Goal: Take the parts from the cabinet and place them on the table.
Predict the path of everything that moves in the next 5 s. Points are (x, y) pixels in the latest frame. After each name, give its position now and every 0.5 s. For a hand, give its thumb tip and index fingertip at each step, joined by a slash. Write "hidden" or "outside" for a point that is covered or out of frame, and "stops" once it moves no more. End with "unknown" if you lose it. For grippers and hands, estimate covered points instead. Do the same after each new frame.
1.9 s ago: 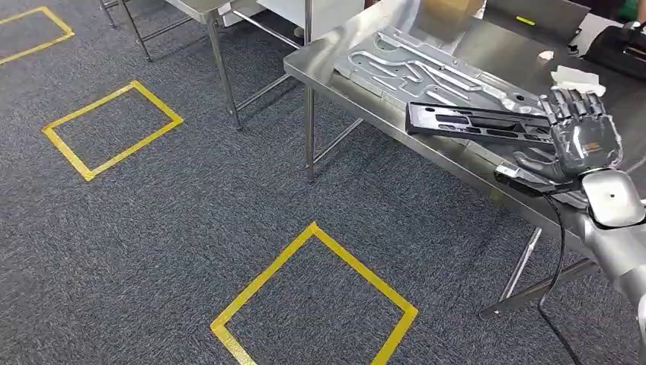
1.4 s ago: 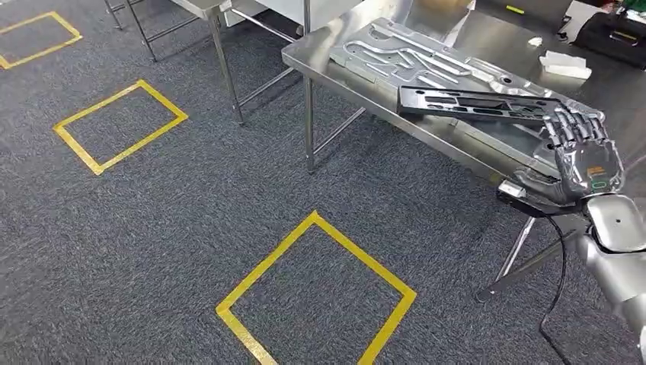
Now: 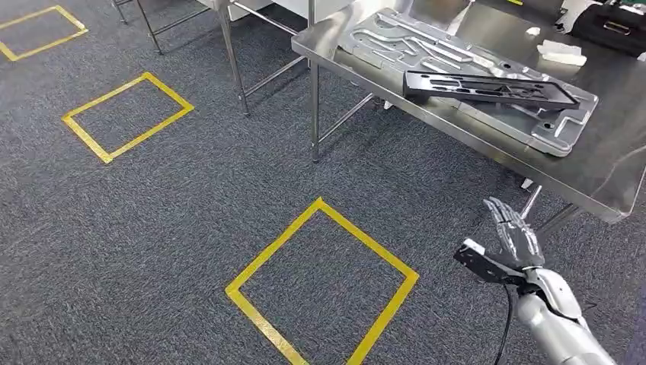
right robot hand: (487, 252)/(486, 201) (470, 275)/(464, 225) (450, 295)/(445, 251) (423, 307)/(422, 269) (410, 322)/(413, 287) (410, 319)/(412, 288) (410, 316)/(411, 288) (426, 294)/(424, 264) (420, 296)/(417, 269) (416, 305)/(411, 279) (411, 312)/(405, 286)

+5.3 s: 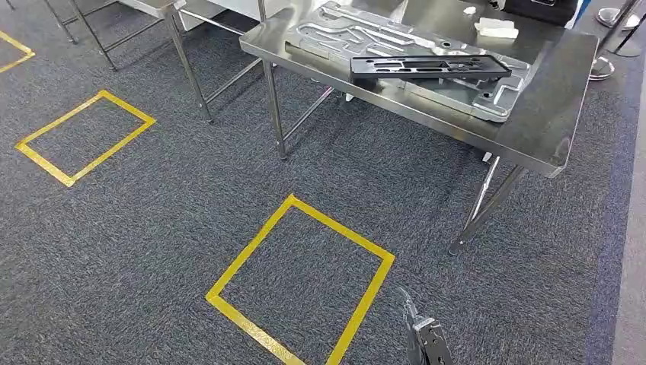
right robot hand: (408, 314)/(400, 288) (404, 322)/(396, 297) (400, 330)/(393, 306) (397, 337)/(391, 314) (399, 341)/(392, 319) (389, 349)/(382, 327) (389, 352)/(382, 329) (388, 355)/(382, 331) (387, 357)/(382, 331) (390, 359)/(382, 336) (392, 361)/(383, 338)

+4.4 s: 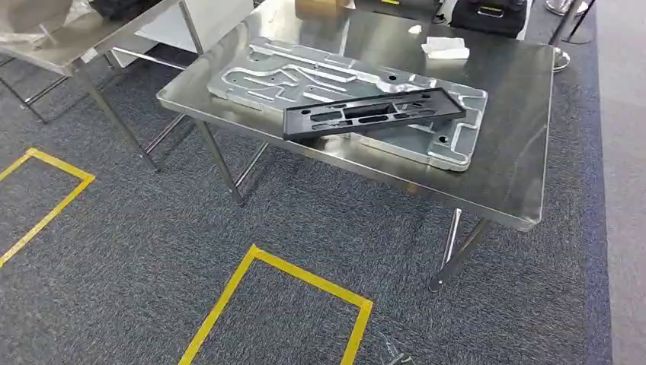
human hand: outside outside outside outside outside outside outside outside outside (601, 30)/(615, 40) (555, 18)/(569, 27)

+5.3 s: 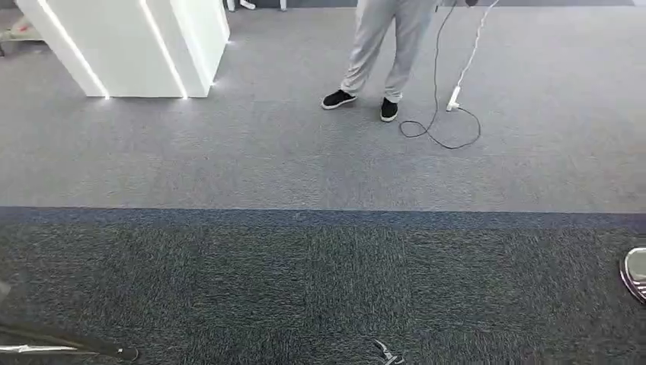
human hand: outside outside outside outside (136, 22)/(151, 24) (81, 33)/(101, 34) outside outside outside outside outside

